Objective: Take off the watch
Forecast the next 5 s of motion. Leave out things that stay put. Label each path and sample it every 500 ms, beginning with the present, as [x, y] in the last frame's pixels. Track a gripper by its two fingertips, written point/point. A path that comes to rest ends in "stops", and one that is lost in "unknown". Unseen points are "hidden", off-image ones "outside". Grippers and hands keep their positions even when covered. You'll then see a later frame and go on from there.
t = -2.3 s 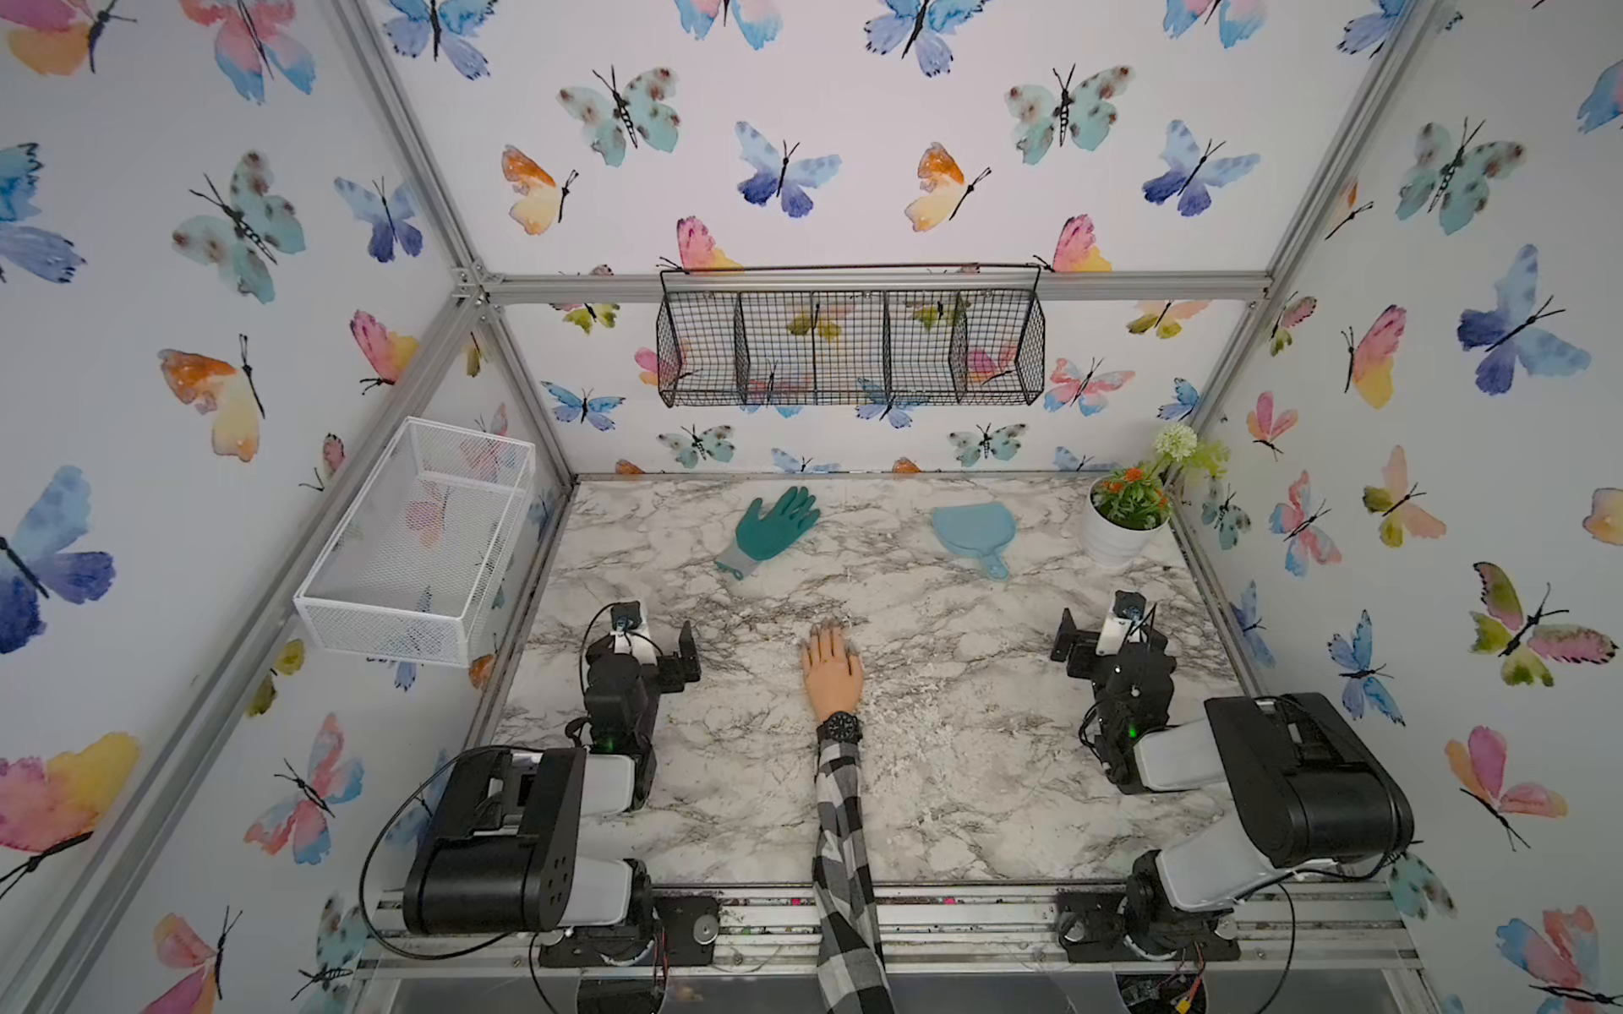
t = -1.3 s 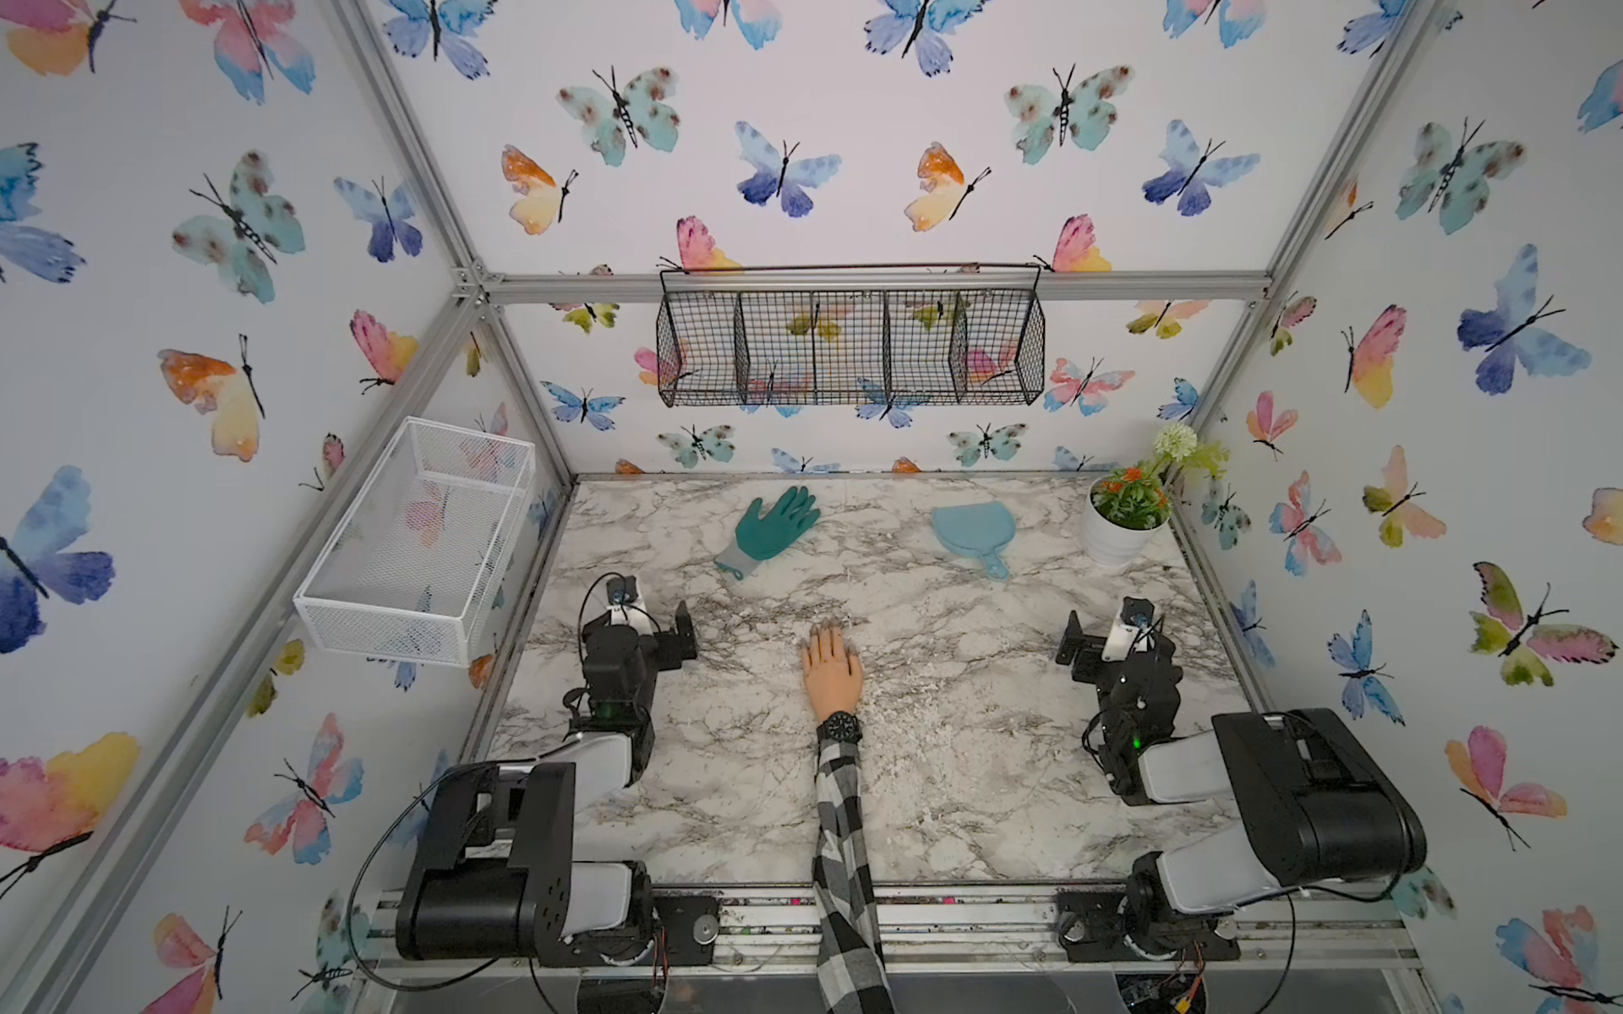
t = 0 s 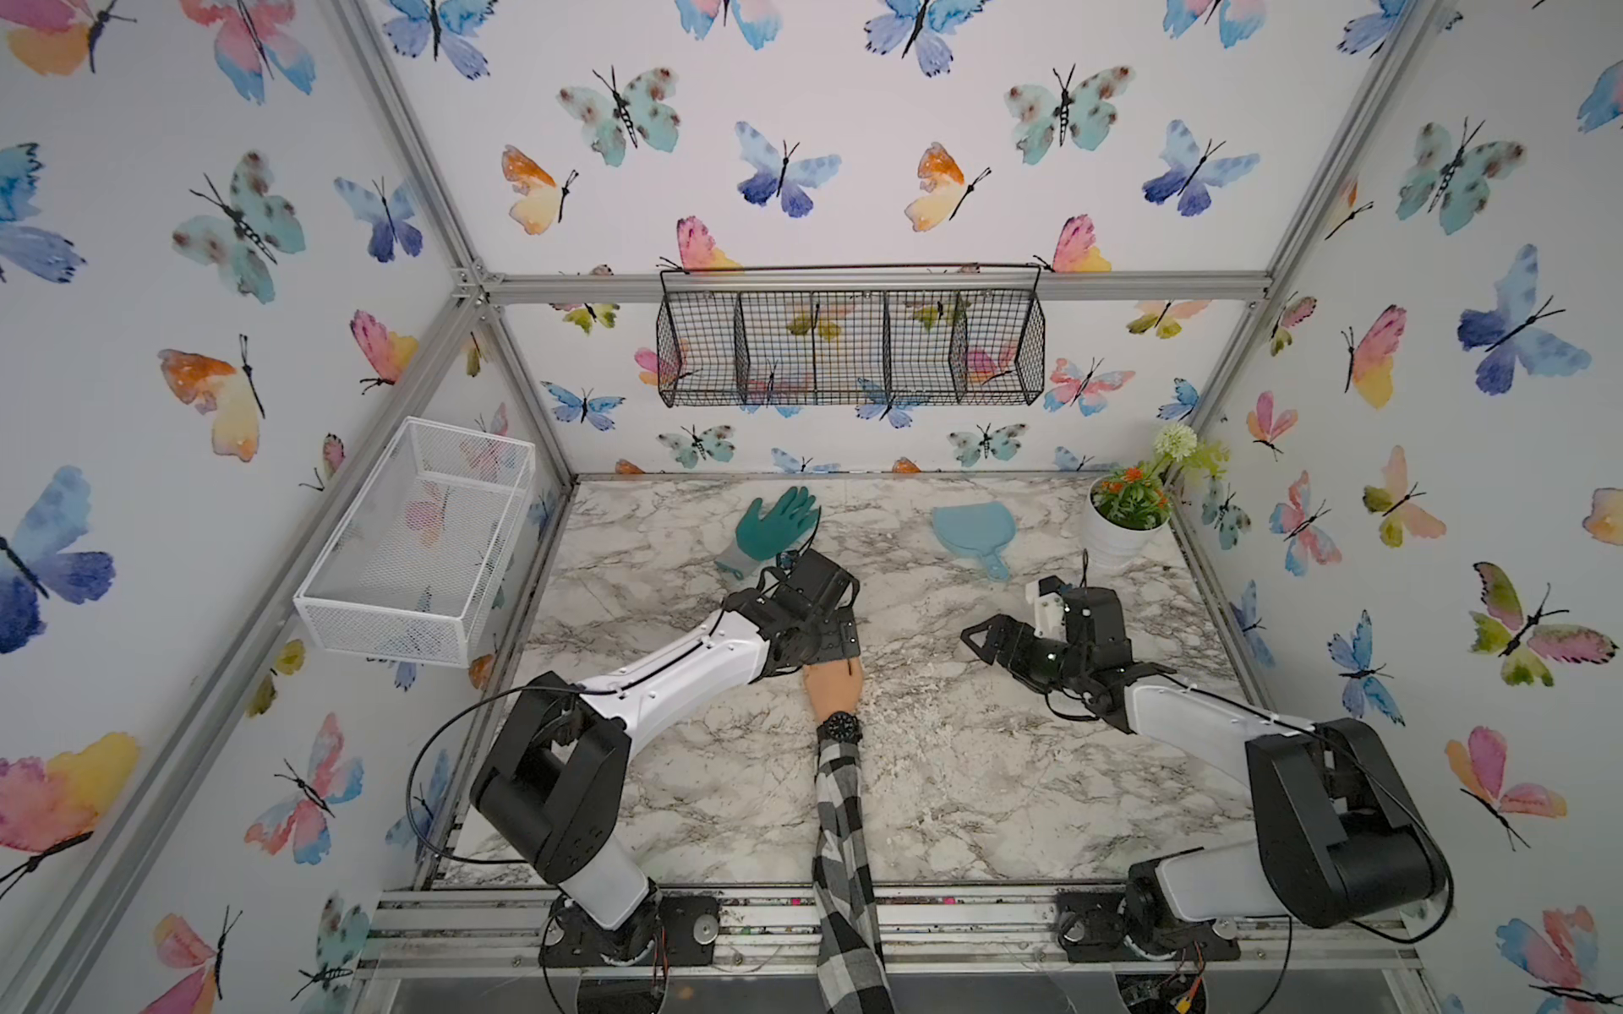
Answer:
black wristwatch: [839, 730] hidden hidden hidden hidden hidden hidden hidden hidden hidden [908, 702]
mannequin arm with plaid sleeve: [842, 814] [842, 814] [842, 814] [840, 815] [835, 817] [829, 819] [839, 814] [855, 808] [866, 803] [872, 801] [888, 799]
left gripper: [839, 651]/[855, 626] [835, 685]/[859, 667] [832, 718]/[862, 708] [828, 737]/[863, 732] [826, 736]/[859, 731] [824, 735]/[857, 730] [836, 726]/[869, 722] [852, 715]/[885, 714] [865, 709]/[898, 709] [872, 707]/[905, 707] [905, 707]/[905, 667]
right gripper: [964, 634]/[984, 659] [950, 630]/[970, 653] [936, 626]/[957, 647] [929, 623]/[949, 643] [930, 620]/[950, 642] [927, 621]/[948, 644] [914, 637]/[934, 663] [905, 651]/[920, 682] [900, 656]/[912, 689] [898, 657]/[910, 690] [913, 651]/[938, 679]

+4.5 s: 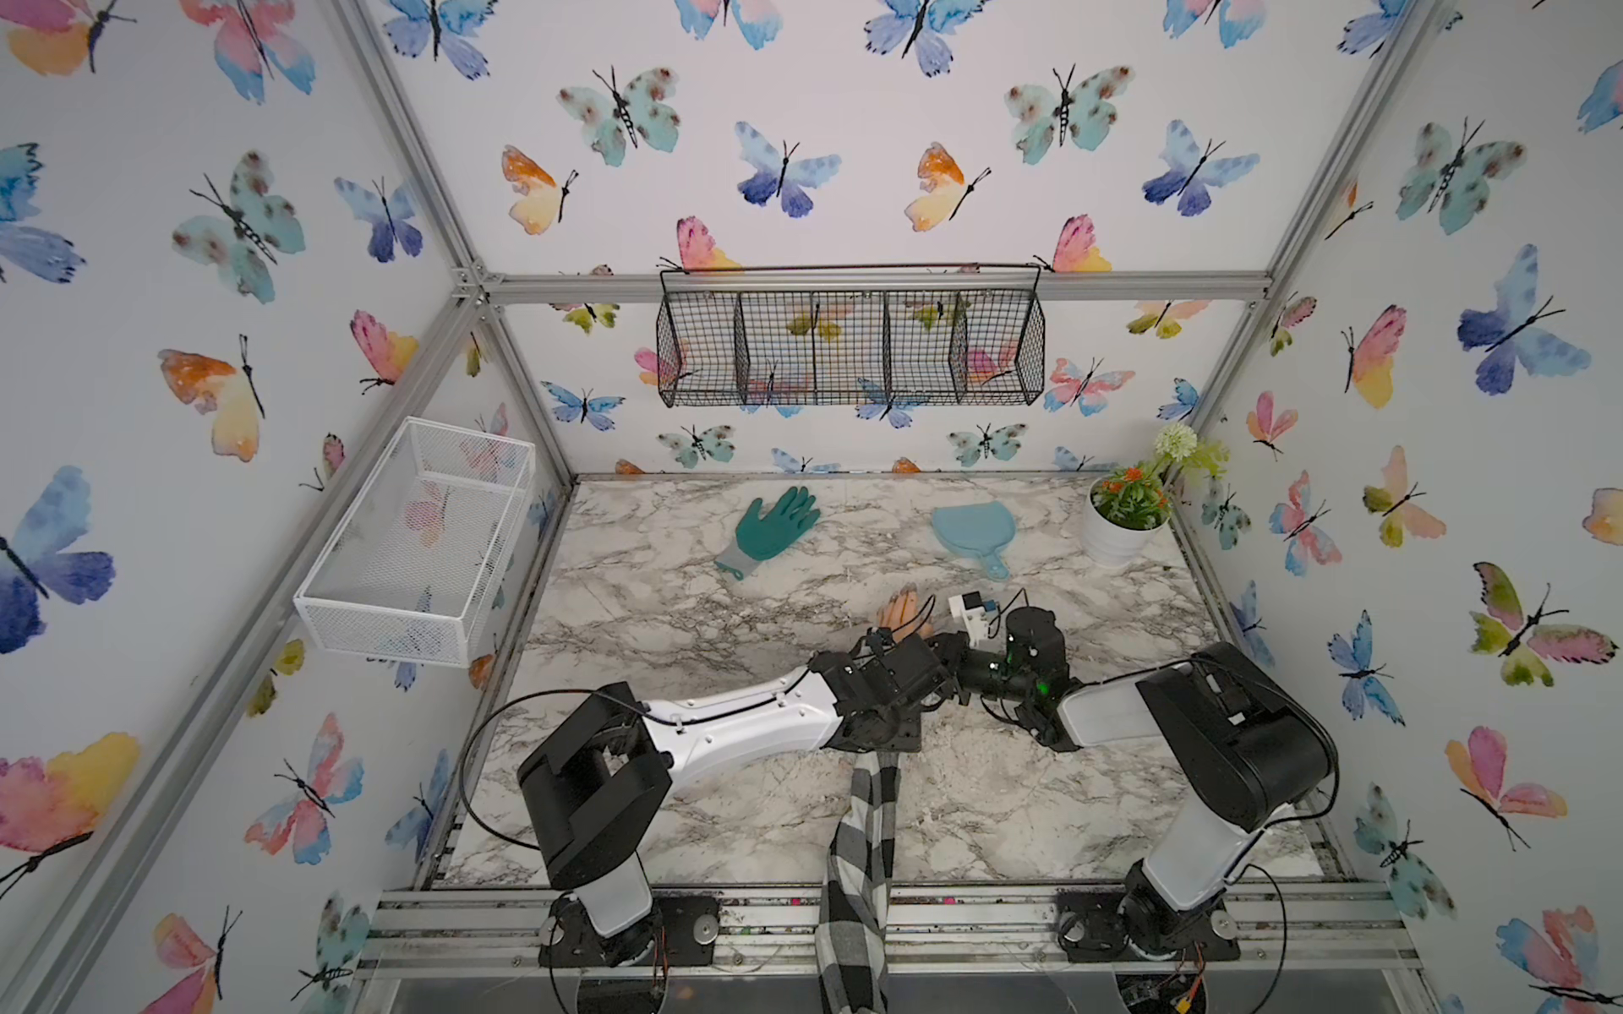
black wristwatch: hidden [908, 702] [951, 677] [940, 692] [912, 697] stops
mannequin arm with plaid sleeve: [872, 801] [888, 799] [936, 783] [940, 790] [919, 795] stops
left gripper: [872, 707]/[905, 707] [905, 707]/[905, 667] [860, 659]/[847, 621] [817, 640]/[798, 602] [807, 642]/[787, 602] [804, 640]/[784, 599] [833, 655]/[813, 617] [866, 669]/[845, 633] [882, 655]/[862, 619] [897, 656]/[880, 620] [903, 669]/[893, 634]
right gripper: [898, 657]/[910, 690] [913, 651]/[938, 679] [956, 624]/[971, 651] [922, 649]/[959, 656] [891, 662]/[934, 661] [869, 664]/[912, 662] [877, 677]/[917, 676] [892, 688]/[926, 690] stops

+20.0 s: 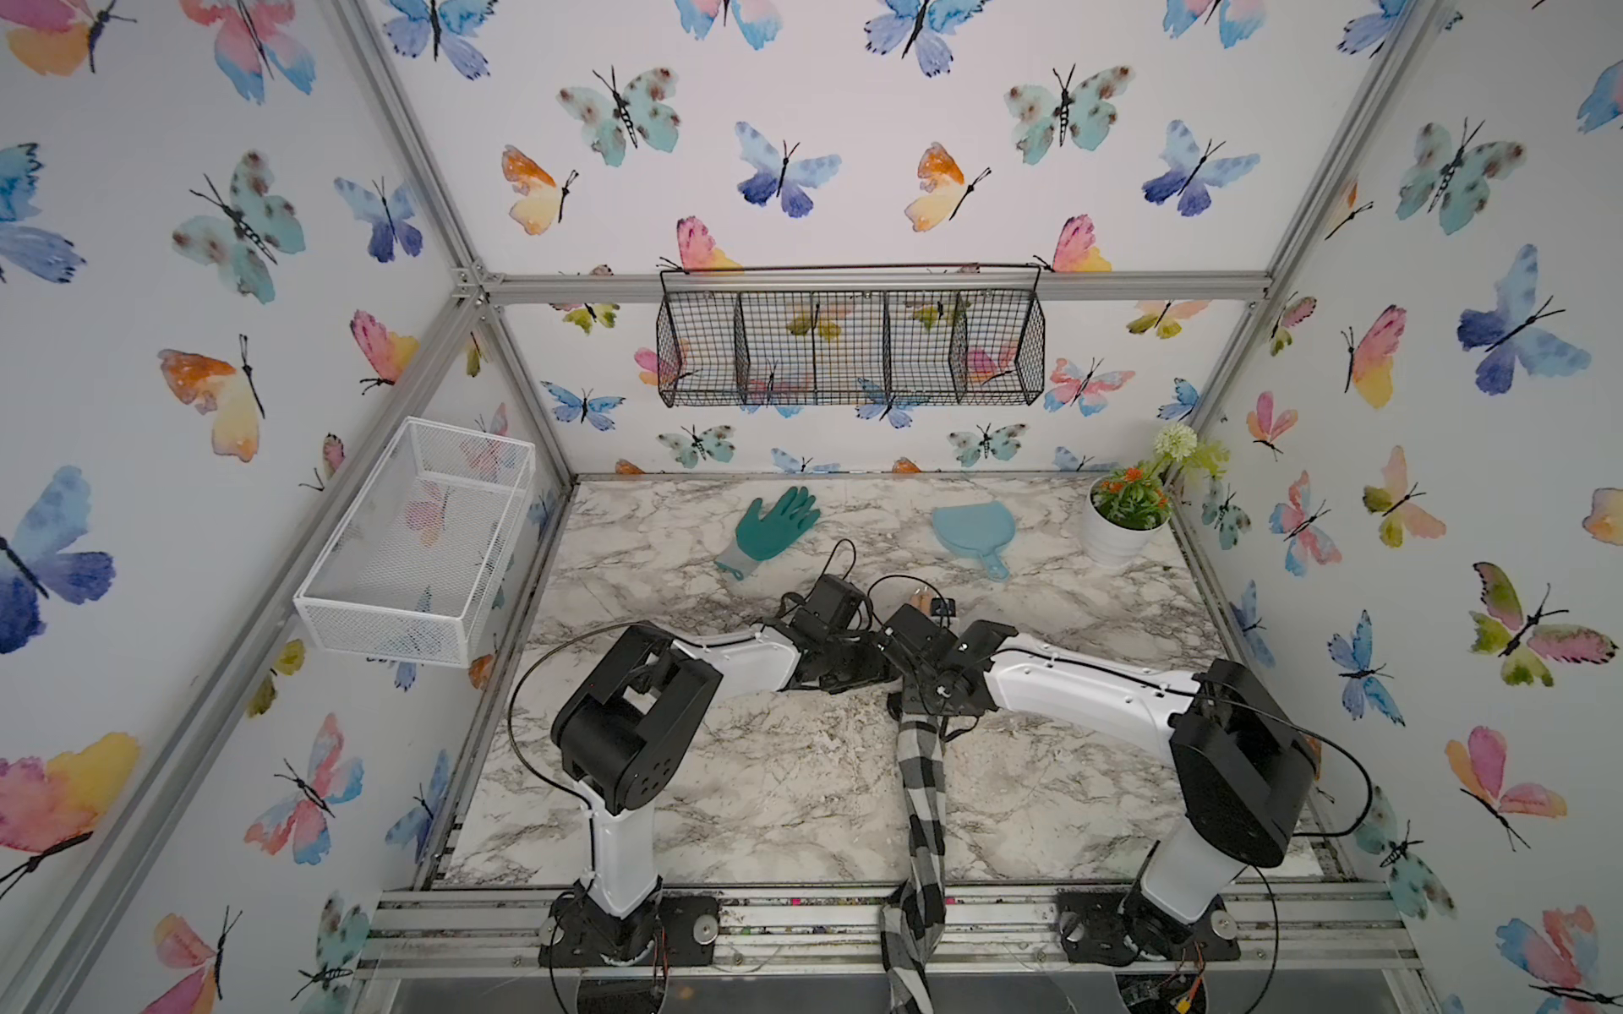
left gripper: [905, 669]/[895, 636] [906, 681]/[899, 647] [907, 693]/[903, 658] stops
right gripper: [898, 692]/[916, 705] [899, 691]/[916, 705] [900, 690]/[916, 705] [901, 690]/[917, 705] [906, 692]/[920, 708] [911, 698]/[923, 717] [915, 705]/[925, 726] stops

